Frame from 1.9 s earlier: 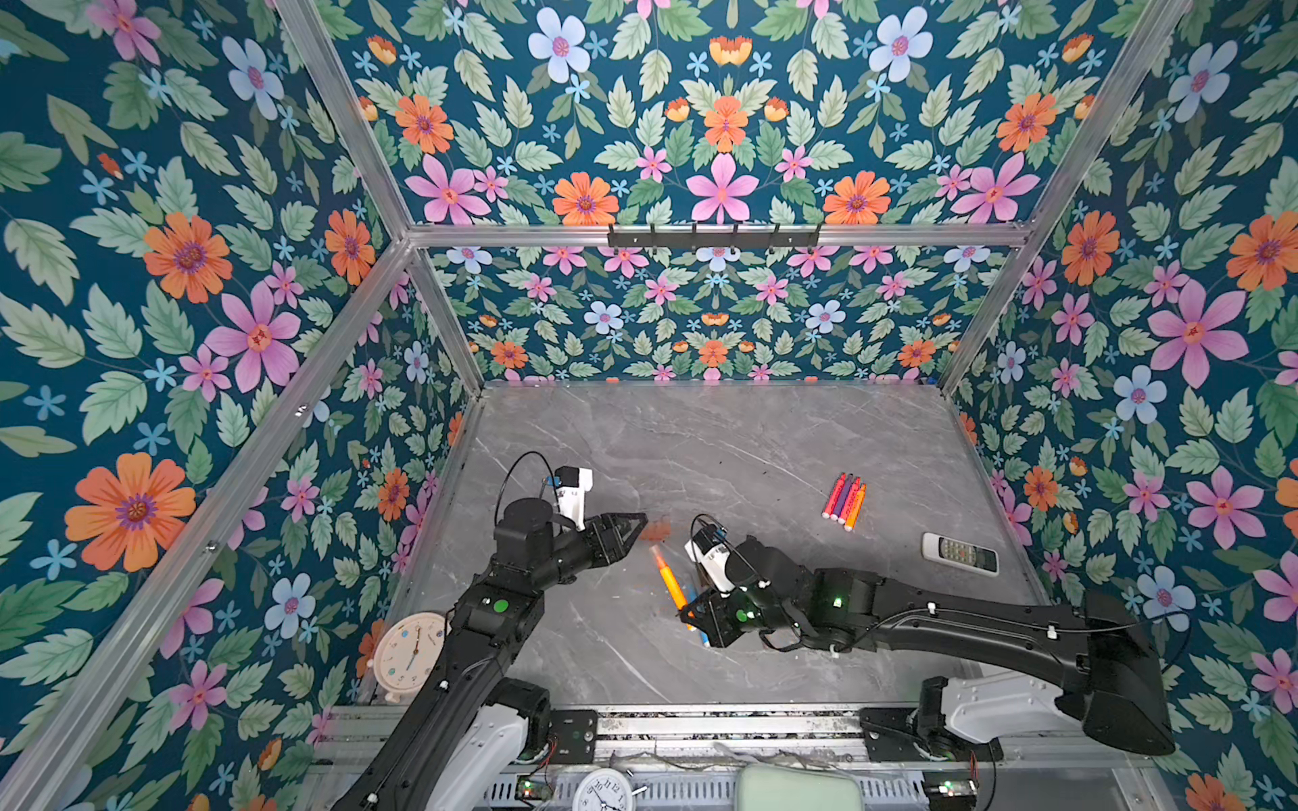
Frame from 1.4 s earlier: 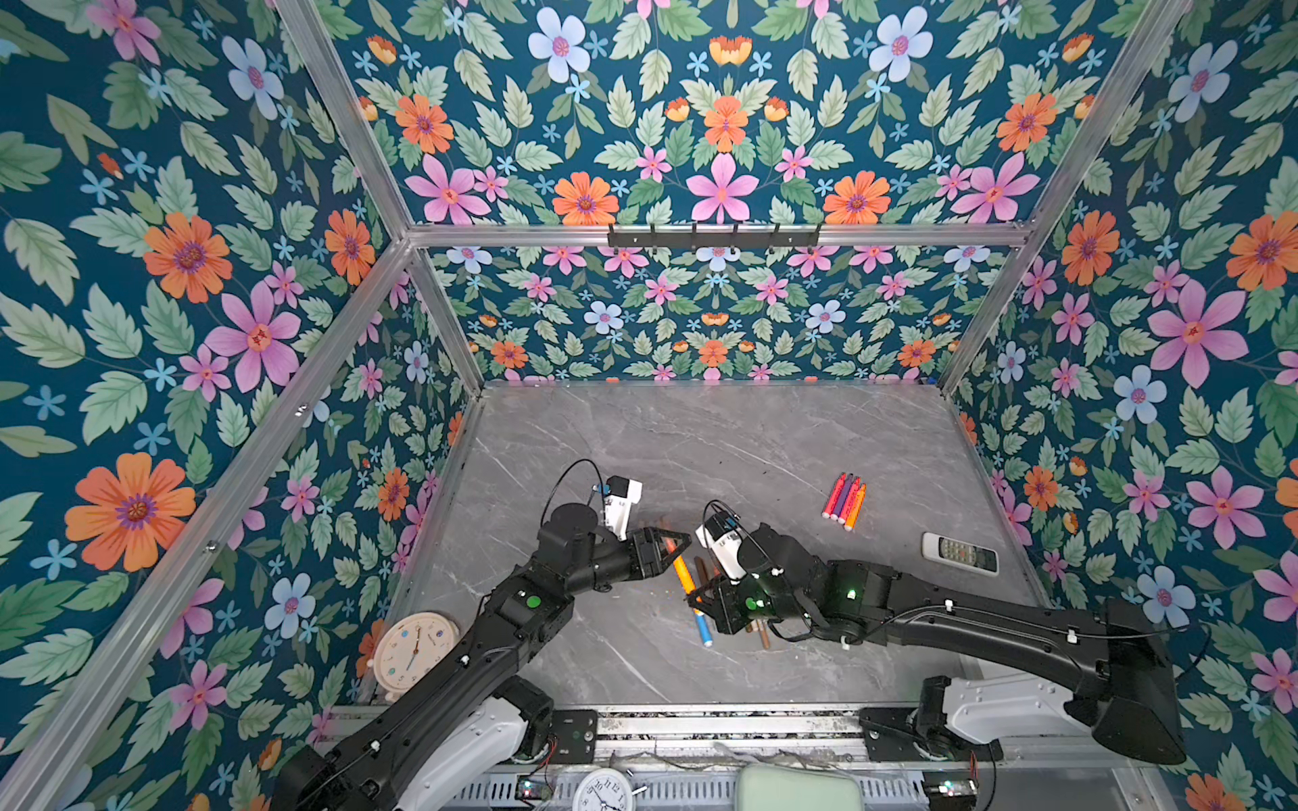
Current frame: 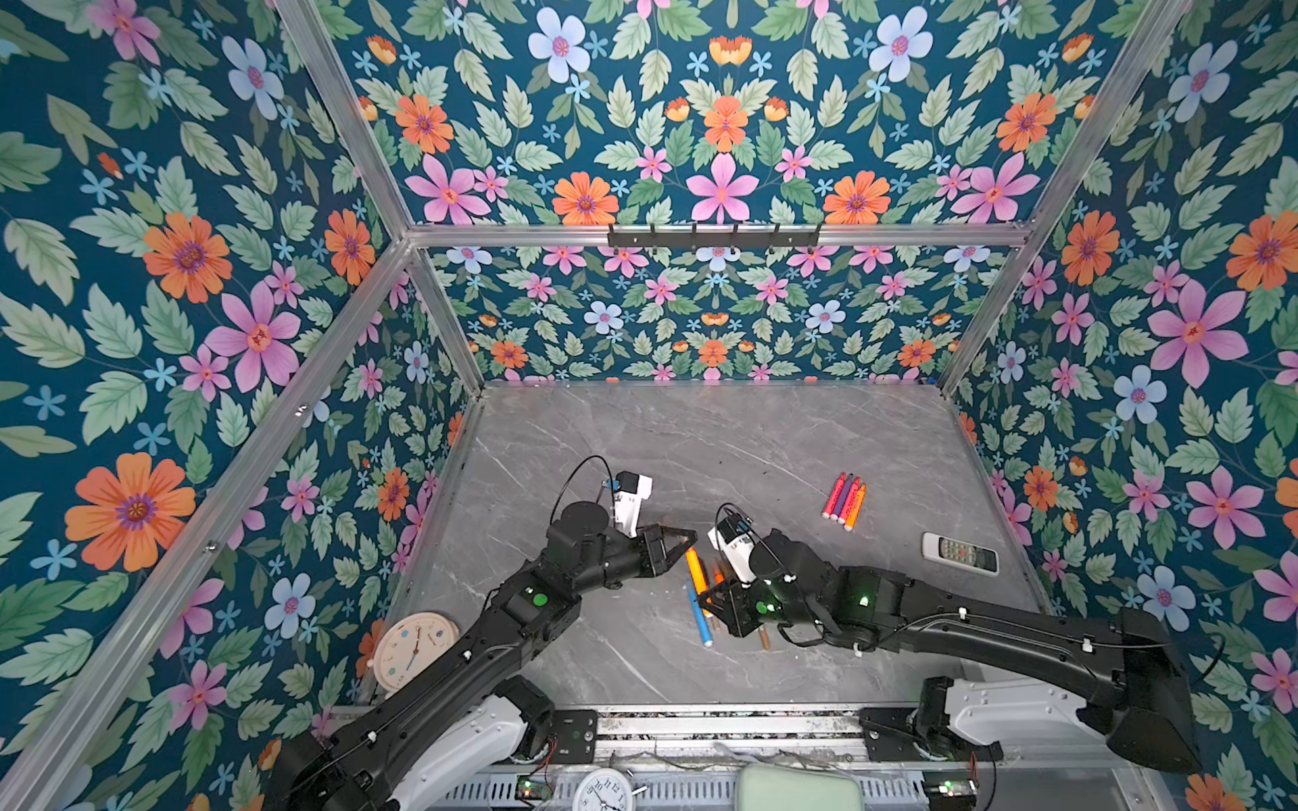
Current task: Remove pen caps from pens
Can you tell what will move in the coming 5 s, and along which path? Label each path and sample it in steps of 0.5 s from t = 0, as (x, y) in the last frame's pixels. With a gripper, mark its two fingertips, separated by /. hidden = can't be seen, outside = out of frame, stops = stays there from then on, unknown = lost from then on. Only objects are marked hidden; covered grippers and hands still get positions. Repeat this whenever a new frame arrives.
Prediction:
orange pen: (700, 580) (695, 575) (691, 569) (690, 564) (694, 592) (746, 577) (813, 573) (838, 579) stops
translucent pink pen cap: (685, 545) (685, 539) (684, 530) (677, 519) hidden hidden hidden hidden hidden hidden hidden
robot's left gripper: (694, 537)/(696, 537) (697, 539)/(700, 539) (687, 520)/(691, 520) (678, 517)/(681, 515) (653, 469)/(656, 468) (624, 479)/(628, 477) (604, 519)/(608, 517) (603, 528)/(607, 525) (619, 533)/(622, 531) stops
robot's right gripper: (700, 598)/(706, 595) (698, 594)/(699, 593) (685, 587)/(689, 585) (693, 582)/(697, 580) (703, 615)/(708, 613) (730, 606)/(734, 604) (823, 595)/(828, 595) stops

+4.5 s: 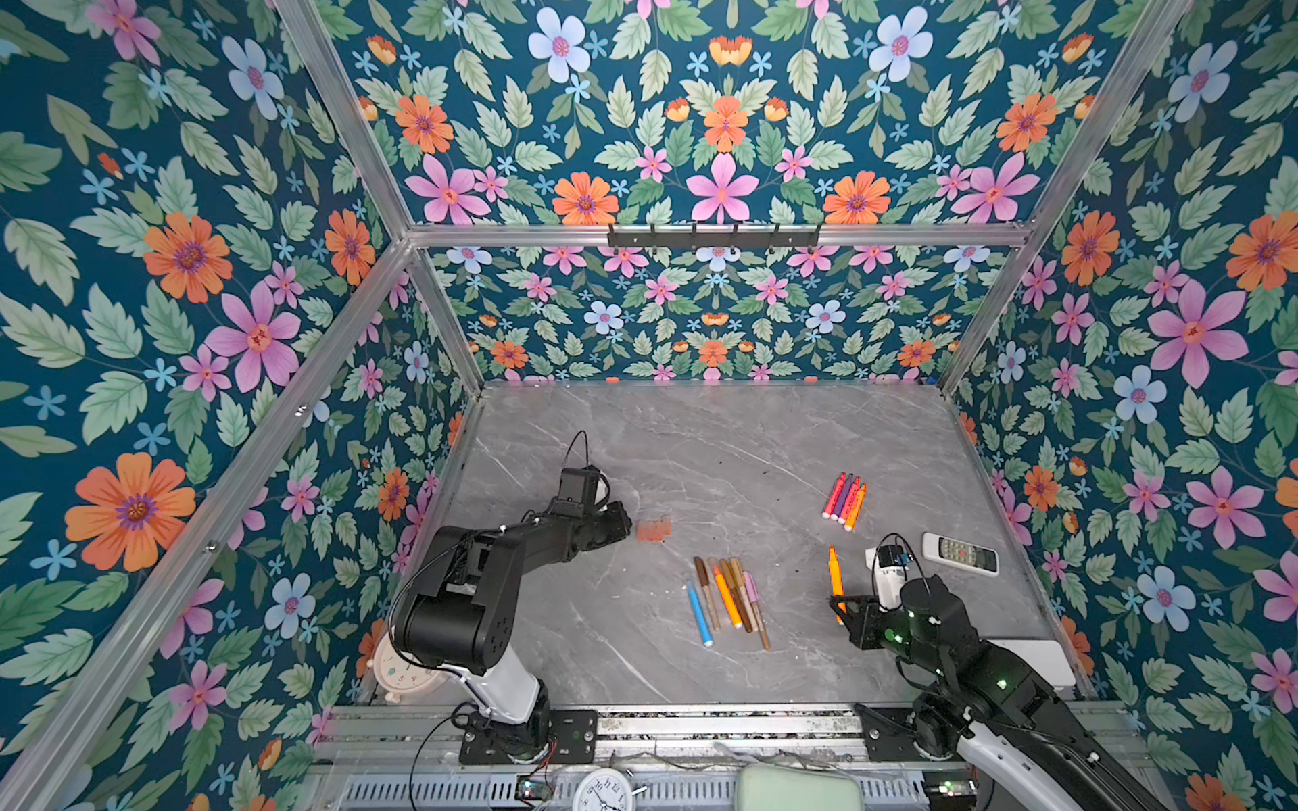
orange pen: (836, 580) (836, 581) (836, 581) (836, 582) (840, 573) (856, 543) (867, 531) (878, 519) (870, 519) (863, 517) (858, 515)
robot's left gripper: (624, 526)/(628, 524) (626, 527)/(630, 526) (626, 534)/(634, 531) (624, 533)/(638, 528) (619, 511)/(633, 506) (569, 472)/(593, 471) (571, 505)/(595, 507) stops
robot's right gripper: (831, 602)/(835, 602) (830, 602)/(834, 602) (829, 603)/(834, 602) (830, 602)/(834, 602) (830, 602)/(835, 602) (868, 543)/(872, 546) (881, 528)/(885, 531) (872, 525)/(876, 528) (862, 516)/(875, 529) (856, 515)/(869, 530) (848, 510)/(860, 525)

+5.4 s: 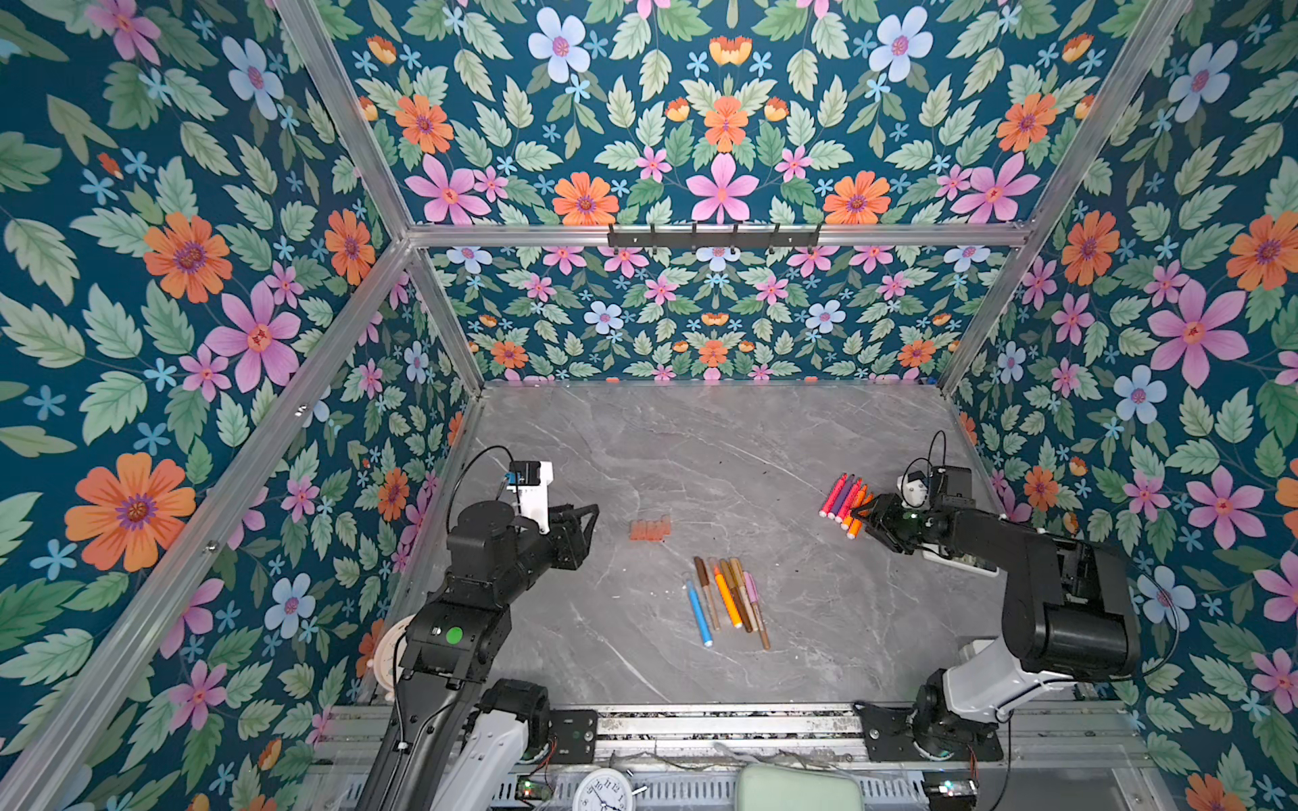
robot's right gripper: (854, 511)/(867, 526) (795, 483)/(819, 504) (757, 491)/(782, 518) (787, 491)/(805, 517) (774, 505)/(802, 526) (721, 576)/(764, 581) (673, 563)/(724, 564) (672, 558)/(725, 559) (685, 572)/(728, 564) (693, 602)/(711, 597) (725, 598)/(738, 595)

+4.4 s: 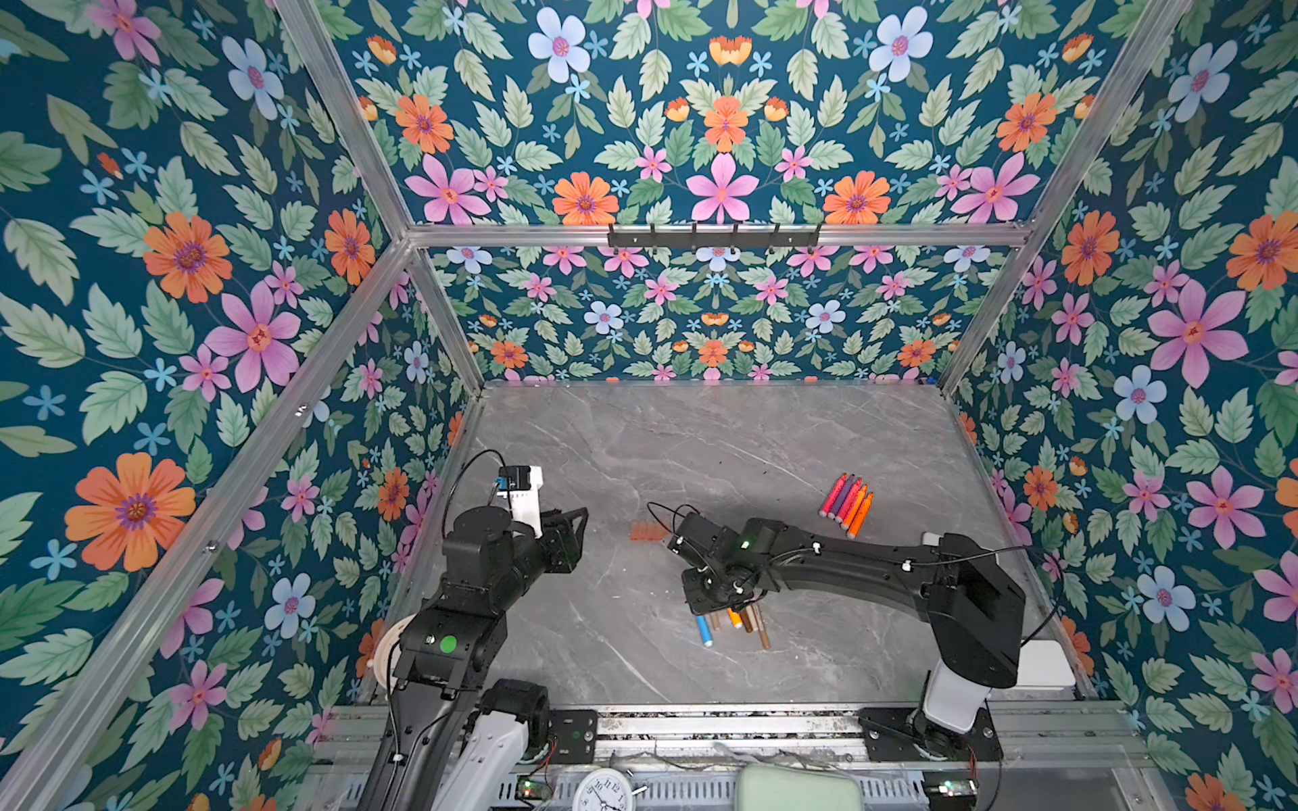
orange pen: (726, 596) (726, 596) (726, 596) (726, 593) (731, 578) (765, 568) (771, 571) stops
robot's left gripper: (564, 513)/(588, 513) (564, 513)/(588, 513) (564, 513)/(588, 513) (564, 514)/(588, 513) (569, 511)/(592, 510) (665, 506)/(682, 506) (723, 510)/(741, 511) (745, 521)/(763, 522) (766, 525)/(768, 525) (769, 526)/(773, 526) (769, 534)/(776, 534)
robot's right gripper: (692, 600)/(710, 596) (720, 597)/(733, 594) (720, 605)/(733, 601) (727, 607)/(734, 605) (718, 579)/(724, 578) (779, 575)/(785, 575) (771, 587)/(776, 587) stops

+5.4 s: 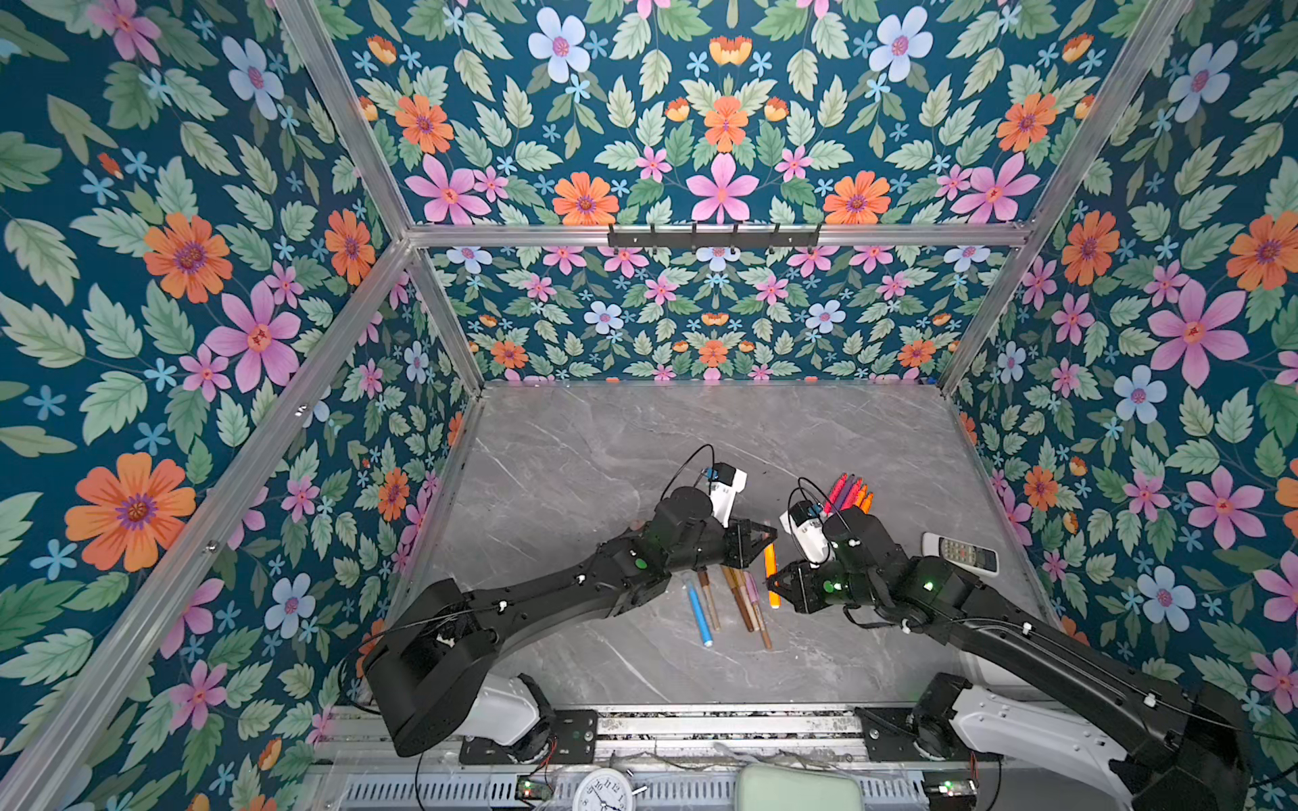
orange pen: (771, 572) (768, 572) (765, 566) (756, 549) (746, 548) (753, 551) (809, 547) (865, 544) (875, 534) (873, 523) (869, 521)
translucent pink pen cap: (769, 535) (766, 535) (763, 529) (753, 511) (739, 509) (734, 511) hidden hidden hidden hidden hidden
robot's left gripper: (769, 531)/(773, 532) (765, 534)/(769, 534) (767, 532)/(770, 533) (750, 501)/(753, 501) (734, 501)/(738, 501) (730, 505)/(733, 504) (708, 442)/(712, 441) (681, 467)/(685, 467) (671, 492)/(675, 492) stops
robot's right gripper: (769, 582)/(773, 581) (761, 585)/(772, 582) (758, 584)/(761, 583) (749, 564)/(752, 563) (740, 568)/(744, 566) (739, 573)/(742, 572) (752, 644)/(755, 643) (856, 555)/(860, 558) (869, 540)/(873, 543) (869, 528)/(873, 531) (863, 521)/(875, 532)

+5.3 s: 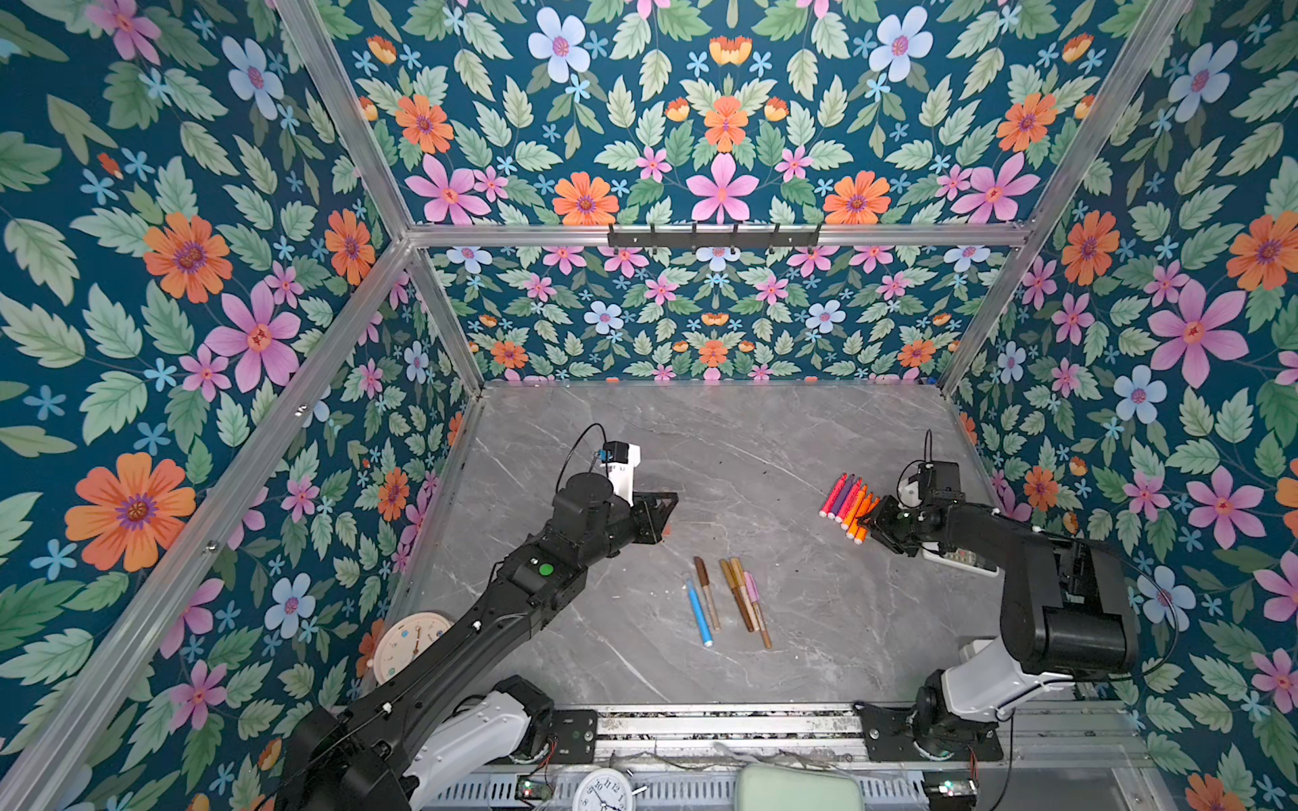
robot's left gripper: (672, 498)/(676, 498) (646, 527)/(650, 527) (593, 538)/(598, 537) (579, 556)/(584, 555) (592, 545)/(596, 543) (610, 527)/(613, 525) (615, 531)/(618, 529) (620, 534)/(624, 533) (619, 534)/(628, 531) (613, 537)/(622, 533) (614, 539)/(614, 539)
robot's right gripper: (861, 521)/(873, 532) (839, 530)/(852, 539) (828, 564)/(842, 569) stops

